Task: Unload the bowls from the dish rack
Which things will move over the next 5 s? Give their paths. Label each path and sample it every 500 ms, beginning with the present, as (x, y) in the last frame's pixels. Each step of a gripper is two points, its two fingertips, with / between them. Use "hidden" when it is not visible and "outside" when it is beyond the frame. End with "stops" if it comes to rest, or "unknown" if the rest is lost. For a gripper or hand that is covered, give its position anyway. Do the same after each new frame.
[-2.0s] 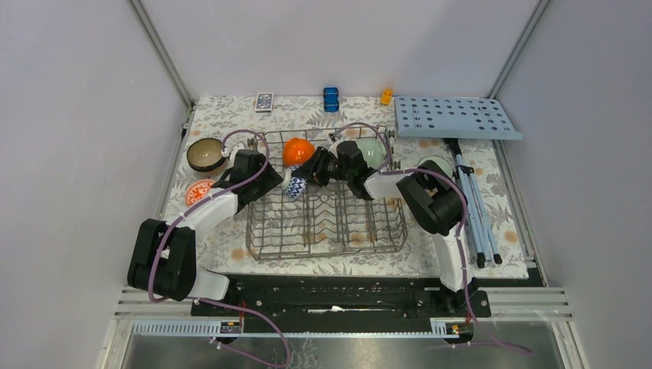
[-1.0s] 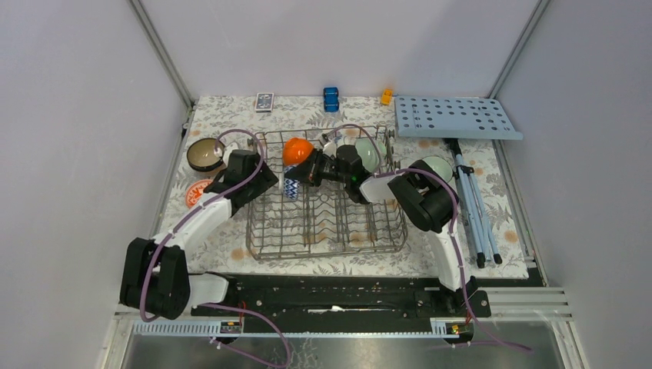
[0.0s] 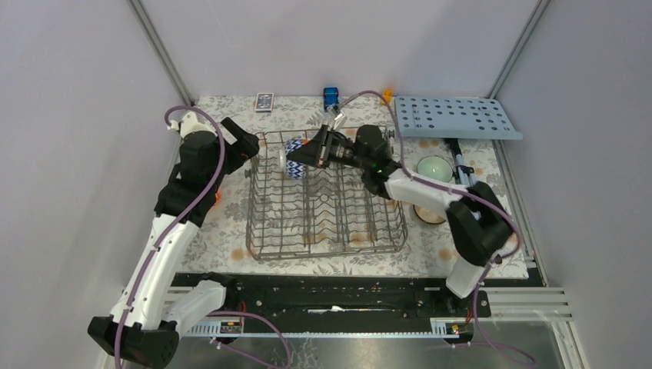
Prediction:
blue and red patterned bowl: (293, 159) (350, 159) (363, 182) (366, 211) (350, 240) (347, 246) (344, 246) (343, 243) (339, 232) (317, 189) (303, 187)
robot's left gripper: (231, 154)/(256, 137) (235, 157)/(261, 141) (284, 167)/(307, 165) (310, 170)/(334, 180) (312, 194)/(334, 215) (320, 219)/(337, 244) (320, 218)/(332, 234) (333, 230)/(333, 230) (327, 228)/(327, 228) (303, 184)/(303, 184) (289, 187)/(289, 187)
robot's right gripper: (287, 156)/(288, 156) (340, 168)/(341, 167) (377, 200)/(378, 199) (354, 235)/(355, 233) (350, 263)/(349, 261) (350, 265)/(350, 263) (347, 265)/(347, 264) (347, 264)/(346, 262) (338, 274)/(336, 247) (305, 269)/(324, 236) (321, 185)/(347, 180)

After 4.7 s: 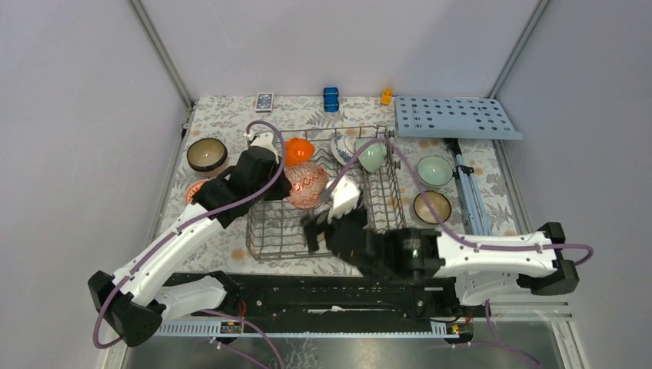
blue and red patterned bowl: (306, 184) (301, 190) (301, 194) (302, 196) (303, 199) (303, 202) (304, 204) (293, 196) (247, 191) (213, 191) (206, 207)
robot's left gripper: (290, 185)/(290, 185) (288, 193)/(288, 193) (287, 200)/(287, 200) (287, 201)/(287, 201) (281, 201)/(291, 197) (284, 202)/(288, 200) (287, 205)/(287, 205) (276, 198)/(276, 198) (216, 192)/(216, 192) (199, 213)/(199, 213) (190, 226)/(190, 226)
robot's right gripper: (303, 222)/(334, 204) (315, 177)/(336, 175) (313, 188)/(327, 185) (320, 189)/(321, 189) (323, 192)/(323, 192) (323, 195)/(323, 195) (324, 197)/(324, 197) (304, 193)/(331, 186) (334, 211)/(359, 204) (338, 226)/(361, 218) (336, 227)/(358, 219)

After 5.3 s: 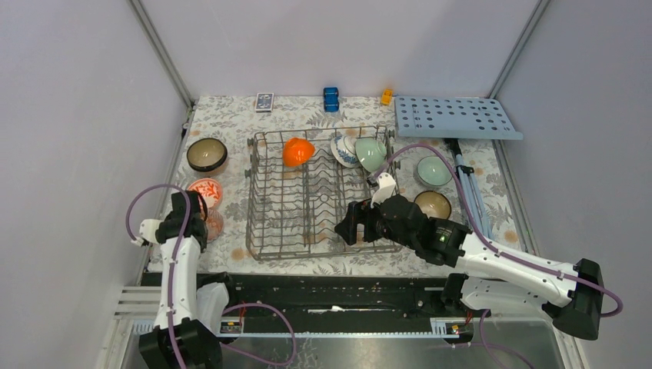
robot's left gripper: (197, 243)/(197, 243) (202, 246)/(202, 246) (202, 259)/(201, 237) (178, 235)/(181, 202) (232, 164)/(261, 148) (299, 150)/(325, 144) (323, 155)/(339, 144) (340, 163)/(354, 152) (343, 163)/(356, 153) (341, 161)/(355, 150) (352, 166)/(363, 158)
robot's right gripper: (336, 227)/(358, 219) (336, 227)/(358, 219) (336, 228)/(358, 219) (336, 227)/(359, 218) (333, 208)/(357, 199) (348, 172)/(376, 170) (364, 148)/(388, 154) (369, 141)/(391, 149) (369, 138)/(391, 145) (372, 138)/(387, 143) (378, 142)/(390, 147)

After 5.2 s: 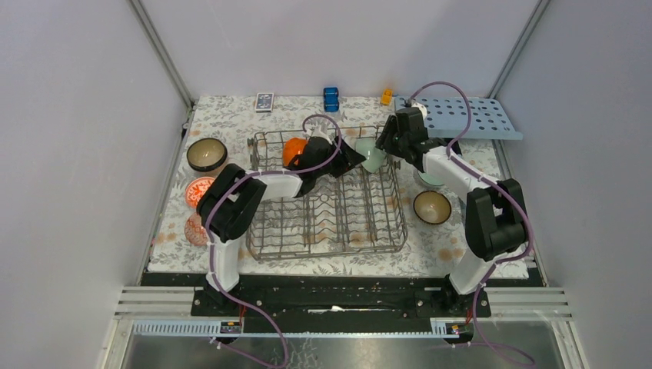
pale green bowl: (370, 154) (370, 154) (372, 154) (372, 154) (374, 154) (374, 154) (376, 158) (378, 161) (379, 160) (375, 150) (361, 171)
robot's left gripper: (355, 164)/(364, 157) (361, 161)/(368, 156) (367, 158)/(371, 155) (370, 157)/(373, 155) (372, 156)/(374, 155) (373, 155)/(375, 155) (375, 155)/(375, 155) (375, 157)/(375, 157) (374, 156)/(374, 156) (370, 142)/(370, 142) (361, 185)/(361, 185)
robot's right gripper: (378, 142)/(389, 147) (380, 145)/(389, 149) (381, 143)/(389, 147) (381, 145)/(388, 148) (382, 145)/(389, 148) (382, 144)/(390, 147) (380, 142)/(390, 147) (378, 129)/(395, 137) (377, 123)/(394, 132) (386, 125)/(402, 130) (392, 142)/(411, 146)

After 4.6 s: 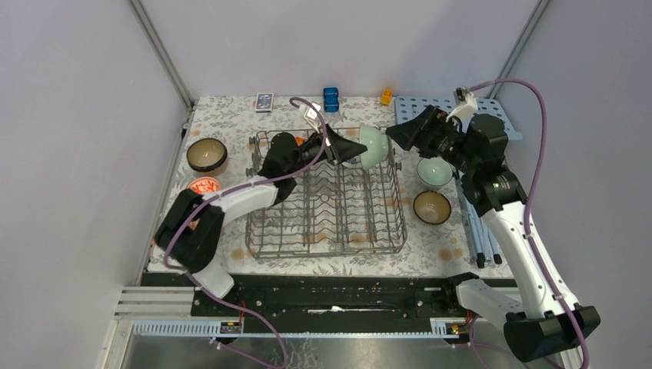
pale green bowl: (373, 147) (357, 179) (349, 210) (345, 227) (344, 232) (343, 235) (342, 235) (343, 233) (359, 198) (365, 197) (363, 195)
robot's left gripper: (367, 146)/(367, 146) (355, 196)/(355, 196) (347, 239)/(347, 239) (335, 248)/(335, 248) (335, 253)/(335, 253) (334, 254)/(334, 254) (333, 254)/(333, 254) (333, 227)/(333, 258) (312, 206)/(343, 229) (318, 190)/(347, 182) (335, 194)/(346, 190)
robot's right gripper: (388, 129)/(405, 134) (385, 146)/(405, 148) (355, 173)/(377, 164) (353, 210)/(370, 198) (352, 210)/(363, 202) (351, 214)/(360, 207) (355, 218)/(358, 216) (361, 218)/(361, 218) (380, 189)/(380, 189) (388, 193)/(388, 193) (383, 193)/(383, 193)

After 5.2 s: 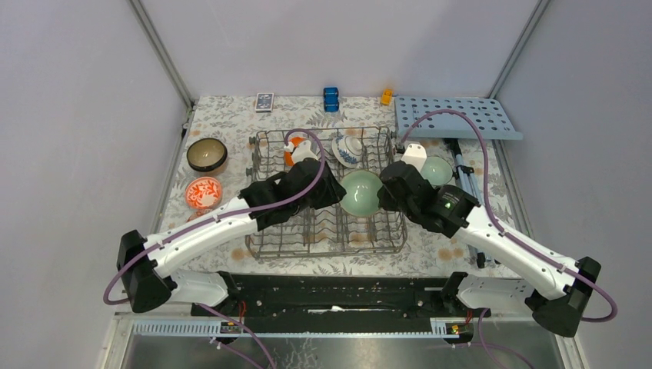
pale green bowl: (362, 194) (362, 196) (360, 198) (357, 200) (355, 201) (354, 201) (355, 202) (363, 201) (408, 158) (441, 153) (440, 156)
robot's left gripper: (336, 193)/(344, 190) (341, 194)/(342, 193) (341, 195)/(342, 195) (338, 199)/(338, 199) (338, 199)/(338, 199) (337, 201)/(337, 201) (336, 201)/(336, 201) (323, 203)/(349, 198) (302, 202)/(329, 196) (295, 216)/(320, 210) (298, 221)/(322, 214)
robot's right gripper: (382, 192)/(382, 192) (382, 195)/(382, 195) (381, 196)/(381, 196) (369, 187)/(382, 187) (369, 194)/(382, 192) (373, 198)/(380, 197) (375, 200)/(378, 199) (382, 199)/(382, 199) (434, 160)/(434, 160) (457, 168)/(457, 168) (454, 171)/(454, 171)

